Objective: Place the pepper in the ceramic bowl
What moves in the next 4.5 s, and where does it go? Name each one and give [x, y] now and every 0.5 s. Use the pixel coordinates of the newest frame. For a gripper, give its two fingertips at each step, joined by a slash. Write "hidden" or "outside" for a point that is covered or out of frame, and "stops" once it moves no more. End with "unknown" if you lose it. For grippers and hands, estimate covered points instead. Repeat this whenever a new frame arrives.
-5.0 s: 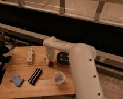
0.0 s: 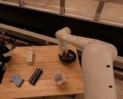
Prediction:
small red pepper: [65, 55] [64, 55] [64, 55] [64, 56] [64, 56] [63, 56] [63, 56] [65, 53] [69, 52] [71, 54]
robot's right gripper: [62, 56]/[64, 55] [62, 56]/[64, 55] [61, 56]/[64, 55] [61, 56]/[63, 55] [61, 57]/[63, 55] [61, 57]/[63, 56] [61, 57]/[63, 56] [64, 53]/[64, 53] [67, 54]/[72, 53] [63, 56]/[72, 54]

